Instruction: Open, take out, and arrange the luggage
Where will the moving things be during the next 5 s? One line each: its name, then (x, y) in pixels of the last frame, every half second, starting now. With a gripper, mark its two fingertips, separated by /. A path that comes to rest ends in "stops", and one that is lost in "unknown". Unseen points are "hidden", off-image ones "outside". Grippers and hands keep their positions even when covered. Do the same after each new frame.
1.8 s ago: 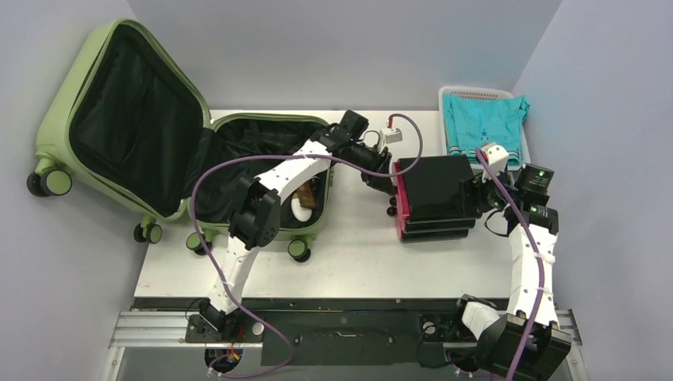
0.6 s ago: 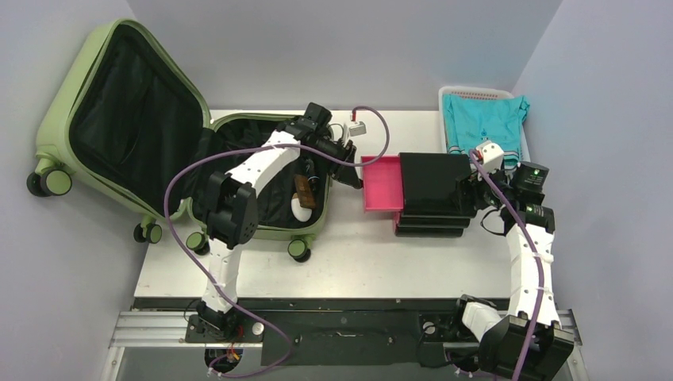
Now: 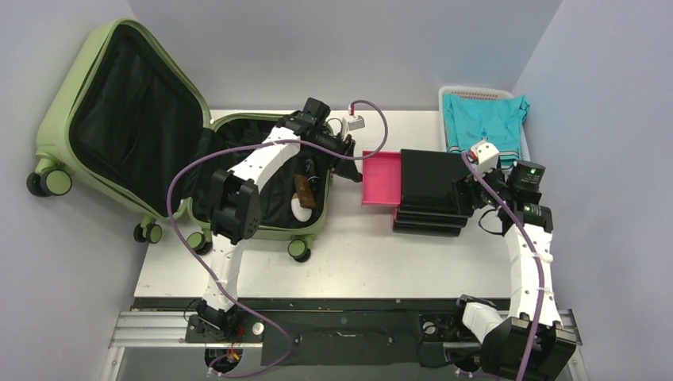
left gripper: (360, 181)/(362, 175) (359, 178)/(362, 172) (359, 176)/(362, 170) (360, 175)/(363, 169) (360, 177)/(363, 170) (359, 180)/(362, 173) (358, 182)/(361, 176) (352, 175)/(352, 167) (328, 156)/(332, 147) (316, 156)/(324, 148) (310, 162)/(321, 158)
right gripper: (455, 201)/(454, 180) (423, 200)/(421, 181) (409, 197)/(409, 180) (394, 194)/(398, 178) (393, 196)/(398, 180) (395, 198)/(400, 182) (400, 198)/(404, 181) (421, 198)/(421, 179) (435, 199)/(431, 179) stops

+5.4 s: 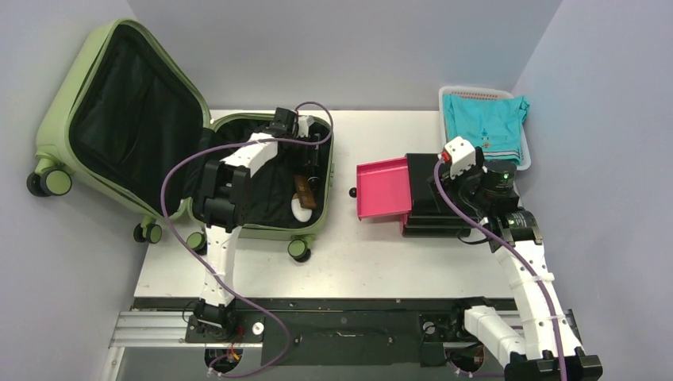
black bottle: (311, 169) (308, 172) (299, 153) (323, 147) (342, 154) (356, 169) (371, 184) stops
left gripper: (305, 168)/(319, 166) (302, 168)/(313, 167) (292, 149)/(304, 147) (317, 140)/(328, 136) (336, 144)/(348, 141) (351, 159)/(364, 157) (366, 174)/(380, 173) stops
right gripper: (442, 201)/(437, 181) (442, 201)/(437, 181) (442, 201)/(437, 181) (446, 200)/(442, 180) (445, 200)/(442, 180) (441, 202)/(438, 183) (437, 204)/(434, 185) (408, 217)/(406, 185) (386, 231)/(383, 190) (379, 234)/(373, 202) (377, 216)/(391, 198)

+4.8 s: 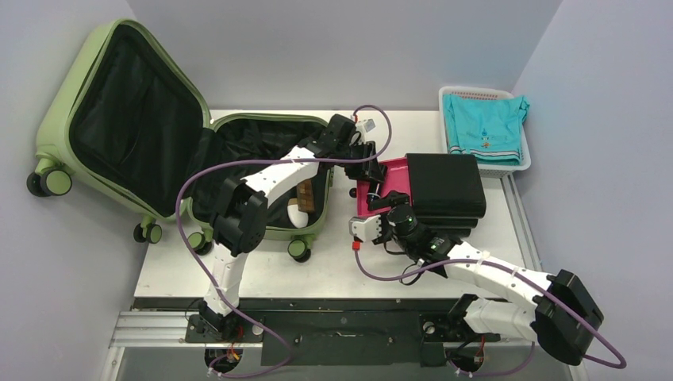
pink drawer with black knob: (388, 188) (388, 188) (387, 187) (387, 186) (388, 184) (389, 183) (391, 183) (393, 182) (399, 184) (404, 185) (408, 184)
left gripper: (370, 177)/(384, 176) (370, 177)/(386, 175) (367, 175)/(388, 172) (360, 172)/(382, 168) (351, 171)/(371, 165) (342, 170)/(360, 162) (350, 169)/(364, 162) (358, 169)/(369, 161) (367, 172)/(375, 165) (372, 176)/(378, 168) (375, 175)/(381, 168)
right gripper: (379, 225)/(373, 203) (375, 216)/(396, 199) (373, 218)/(395, 200) (373, 217)/(394, 200) (374, 216)/(395, 199) (374, 215)/(395, 198) (376, 214)/(397, 197) (377, 214)/(398, 197) (379, 212)/(401, 196) (381, 208)/(400, 191) (401, 199)/(413, 181)

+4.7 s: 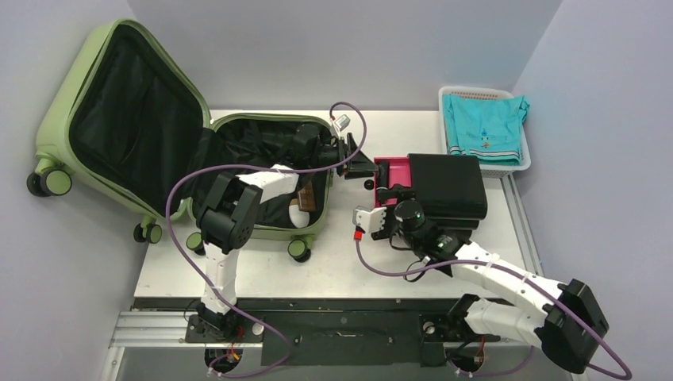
pink drawer with black knob: (405, 184) (410, 184) (421, 184) (435, 185) stops
black bottle: (382, 182) (387, 183) (397, 184) (407, 184) hidden hidden hidden hidden hidden hidden hidden
left gripper: (372, 176)/(379, 168) (377, 175)/(382, 168) (388, 177)/(393, 170) (402, 178)/(407, 172) (404, 175)/(409, 167) (394, 174)/(399, 161) (384, 187)/(388, 167) (376, 198)/(379, 173) (388, 201)/(392, 181) (399, 203)/(405, 187) (398, 199)/(401, 189)
right gripper: (381, 204)/(399, 187) (418, 194)/(425, 175) (455, 183)/(457, 161) (463, 185)/(465, 159) (464, 185)/(466, 159) (463, 187)/(465, 161) (461, 192)/(461, 168) (459, 197)/(458, 175) stops

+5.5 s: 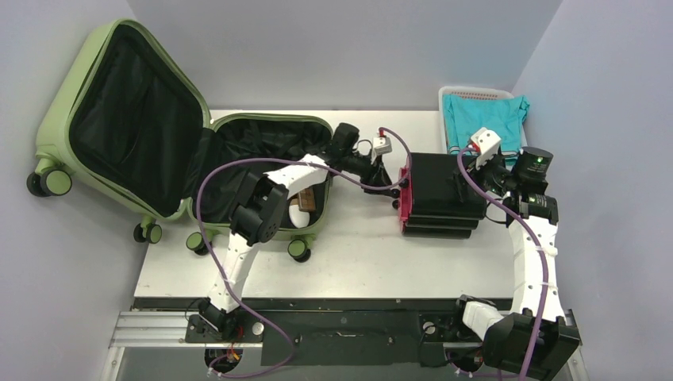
pink drawer with black knob: (431, 194) (431, 194) (432, 194) (431, 194) (430, 194) (429, 194) (420, 194) (416, 191) stops
left gripper: (397, 196)/(399, 190) (383, 194)/(383, 175) (396, 201)/(401, 182) (397, 204)/(403, 191) (396, 201)/(400, 191) (396, 198)/(398, 191) (387, 200)/(389, 192) (383, 196)/(385, 188) (380, 191)/(382, 183) stops
right gripper: (456, 200)/(454, 177) (455, 200)/(452, 177) (455, 201)/(452, 178) (455, 201)/(452, 178) (451, 203)/(448, 180) (448, 204)/(444, 182) (433, 204)/(430, 183) (423, 202)/(422, 182) (415, 200)/(416, 180) (405, 198)/(408, 179) (401, 204)/(404, 186)

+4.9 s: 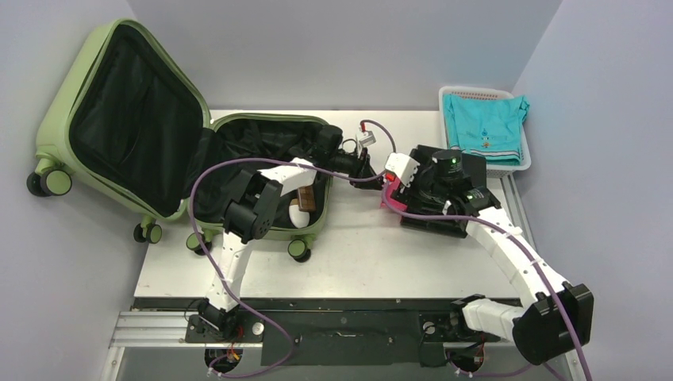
left gripper: (381, 188)/(383, 181) (382, 189)/(384, 182) (379, 190)/(381, 182) (377, 188)/(378, 180) (372, 177)/(370, 167) (332, 153)/(337, 144) (301, 156)/(311, 147) (292, 177)/(301, 166) (292, 179)/(301, 169) (294, 183)/(308, 177) (298, 188)/(315, 186)
right gripper: (400, 201)/(403, 183) (406, 217)/(409, 196) (406, 215)/(410, 194) (407, 214)/(411, 193) (414, 218)/(418, 198) (430, 218)/(433, 197) (439, 210)/(442, 188) (438, 201)/(442, 180) stops

